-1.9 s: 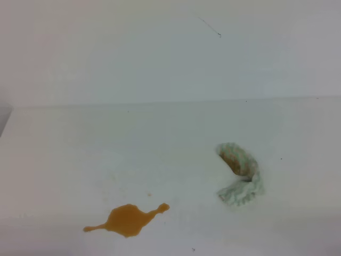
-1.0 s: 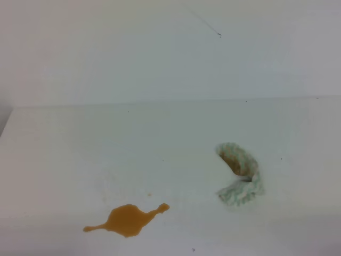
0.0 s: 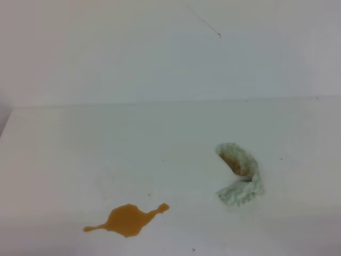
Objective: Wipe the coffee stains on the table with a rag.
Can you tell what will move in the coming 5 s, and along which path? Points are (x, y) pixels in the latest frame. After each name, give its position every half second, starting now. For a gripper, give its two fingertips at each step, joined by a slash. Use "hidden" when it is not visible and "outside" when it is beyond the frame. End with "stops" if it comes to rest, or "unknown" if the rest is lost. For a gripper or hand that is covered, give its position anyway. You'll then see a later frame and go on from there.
green and white rag: (242, 175) (242, 175) (242, 175) (242, 175) (242, 175) (242, 175) (242, 175) (242, 175) (242, 175) (242, 171) (202, 185)
robot's right gripper: outside outside outside outside outside outside (294, 121)/(299, 118) (256, 147)/(276, 140) (250, 171)/(265, 166) (249, 162)/(249, 162) (200, 157)/(200, 157)

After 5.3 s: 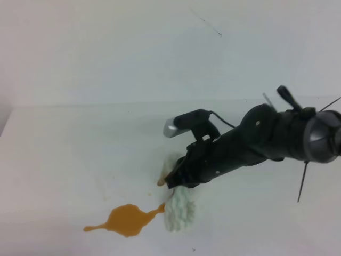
green and white rag: (177, 193) (169, 201) (144, 210) (108, 214) (96, 218) (105, 220) (125, 211) (140, 204) (136, 213) (160, 169) (209, 152)
robot's right gripper: (179, 174)/(179, 174) (159, 203)/(159, 202) (130, 209)/(131, 209) (91, 203)/(93, 202) (78, 220)/(79, 219) (108, 223)/(110, 222) (133, 198)/(135, 197) (159, 191)/(160, 190) (144, 221)/(145, 220) (145, 162)/(146, 161) (234, 125)/(236, 124)

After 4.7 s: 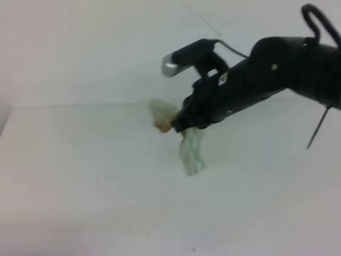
green and white rag: (181, 134) (228, 164) (255, 184) (254, 187) stops
robot's right gripper: (178, 127)/(180, 126) (253, 142)/(254, 142) (255, 165)/(266, 161) (249, 127)/(288, 111) (336, 86)/(340, 83) outside outside outside outside stops

